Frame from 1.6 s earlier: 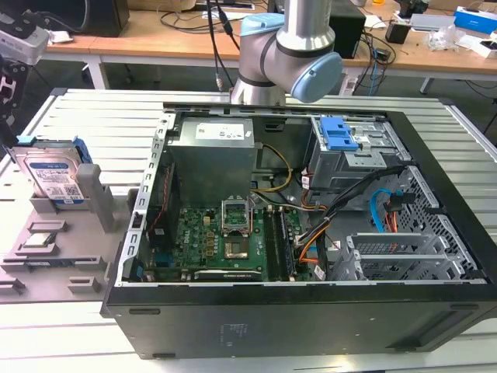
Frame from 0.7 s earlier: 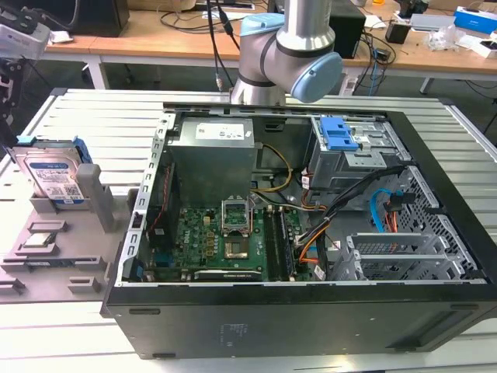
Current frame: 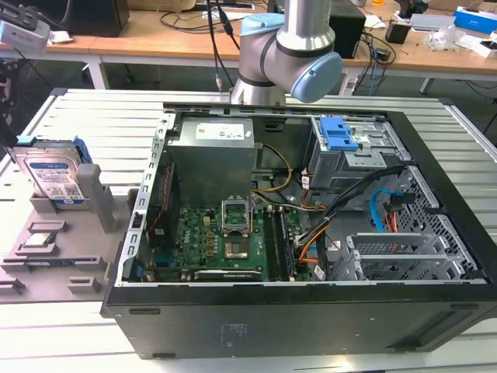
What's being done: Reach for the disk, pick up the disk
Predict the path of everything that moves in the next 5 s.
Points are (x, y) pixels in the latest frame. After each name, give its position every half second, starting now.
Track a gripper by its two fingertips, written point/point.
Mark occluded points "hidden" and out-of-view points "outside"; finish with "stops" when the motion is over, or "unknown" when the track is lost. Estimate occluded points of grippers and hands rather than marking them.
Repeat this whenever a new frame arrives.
black two-finger gripper: (11, 147)/(15, 143) (11, 147)/(14, 143) (11, 147)/(14, 143) (10, 147)/(14, 143) (10, 147)/(14, 143) (10, 147)/(14, 143) (10, 147)/(14, 143) (10, 147)/(14, 143) (9, 148)/(15, 141) (5, 150)/(17, 136) (4, 149)/(19, 134)

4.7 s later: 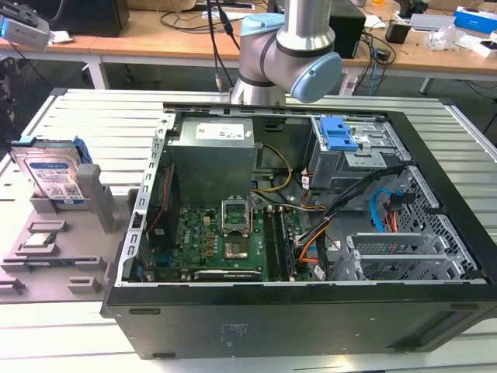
black two-finger gripper: (3, 150)/(18, 134) (5, 148)/(20, 133) (7, 146)/(21, 132) (8, 145)/(23, 131) (10, 144)/(24, 130) (11, 144)/(25, 129) (12, 144)/(27, 129) (13, 145)/(28, 130) (15, 146)/(30, 129) (16, 147)/(32, 129) (18, 148)/(35, 129)

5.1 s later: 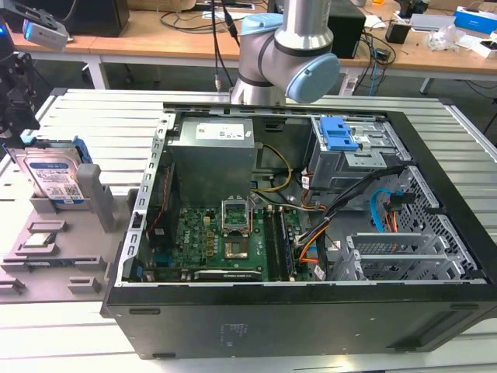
black two-finger gripper: (18, 148)/(35, 129) (19, 149)/(36, 128) (20, 151)/(37, 130) (20, 152)/(38, 131) (21, 154)/(39, 132) (22, 155)/(40, 134) (23, 157)/(41, 135) (24, 159)/(42, 137) (26, 161)/(43, 138) stops

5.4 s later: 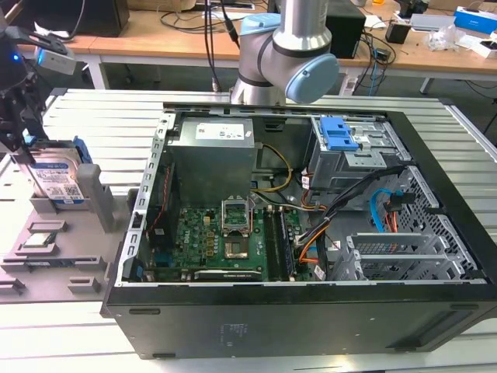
black two-finger gripper: (30, 164)/(45, 142) (30, 166)/(46, 144) (32, 168)/(47, 146) (33, 169)/(48, 148) (33, 170)/(48, 148) (36, 168)/(44, 155) (36, 167)/(42, 157) (36, 167)/(42, 157) (36, 167)/(42, 157) (35, 164)/(40, 154) (32, 161)/(39, 151)

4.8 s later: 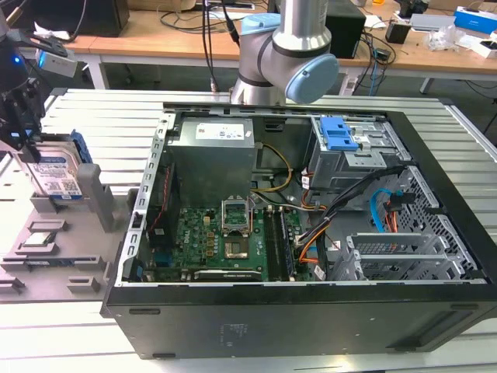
hard disk in blue caddy: (52, 168) (51, 165) (49, 162) (48, 159) (47, 155) (45, 151) (43, 146) (41, 141) (39, 135) (37, 129) (36, 126)
black two-finger gripper: (33, 162)/(40, 152) (31, 159)/(38, 149) (29, 155)/(36, 145) (27, 151)/(33, 141) (24, 146)/(31, 137) (22, 142)/(29, 132) (19, 137)/(26, 128) (16, 131)/(23, 122) (12, 125)/(19, 116) (10, 119)/(17, 110) (8, 116)/(15, 106)

